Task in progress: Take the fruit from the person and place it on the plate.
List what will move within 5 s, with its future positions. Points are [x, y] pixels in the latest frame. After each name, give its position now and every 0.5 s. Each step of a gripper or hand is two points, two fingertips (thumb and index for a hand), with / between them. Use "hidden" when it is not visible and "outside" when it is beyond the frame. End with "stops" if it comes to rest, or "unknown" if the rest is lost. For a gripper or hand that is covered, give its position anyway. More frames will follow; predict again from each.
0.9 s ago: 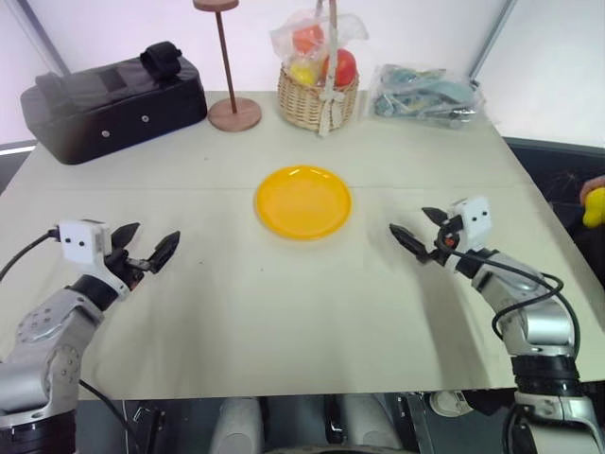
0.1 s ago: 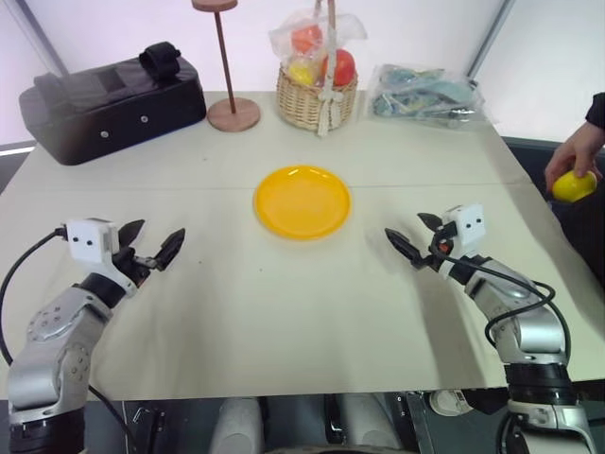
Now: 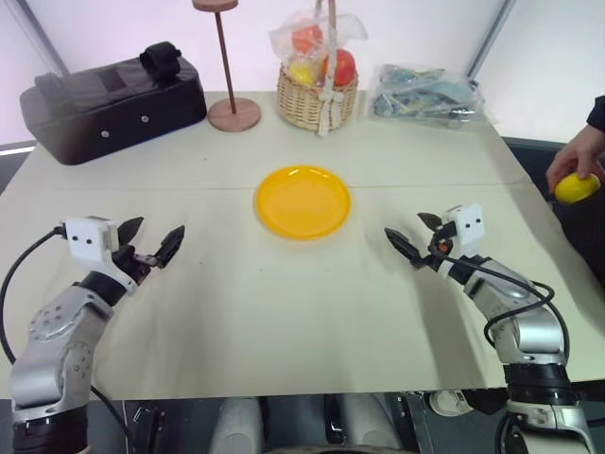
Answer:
yellow pear: [576, 188] [512, 170] [449, 151] [397, 134] [396, 134] [403, 133] [408, 141] [407, 141] [366, 163] [325, 184] [310, 196]
left gripper: [144, 217]/[184, 225] [145, 211]/[185, 220] [146, 205]/[186, 216] [153, 184]/[190, 199] [190, 193]/[215, 216] [203, 196]/[226, 219] [196, 199]/[220, 220] [192, 196]/[218, 218] [190, 206]/[217, 227] [187, 216]/[216, 236] [182, 218]/[213, 237]
right gripper: [385, 228]/[417, 213] [383, 228]/[415, 213] [381, 228]/[414, 213] [379, 228]/[412, 214] [388, 196]/[421, 185] [382, 161]/[415, 155] [372, 164]/[406, 155] [381, 164]/[398, 159] [347, 185]/[367, 174] [312, 205]/[337, 190] [303, 206]/[330, 188]
human hand: [582, 178]/[550, 192] [527, 162]/[489, 166] [471, 147]/[427, 139] [424, 132]/[374, 116] [423, 132]/[374, 116] [430, 135]/[381, 117] [437, 141]/[387, 123] [438, 139]/[385, 123] outside outside outside

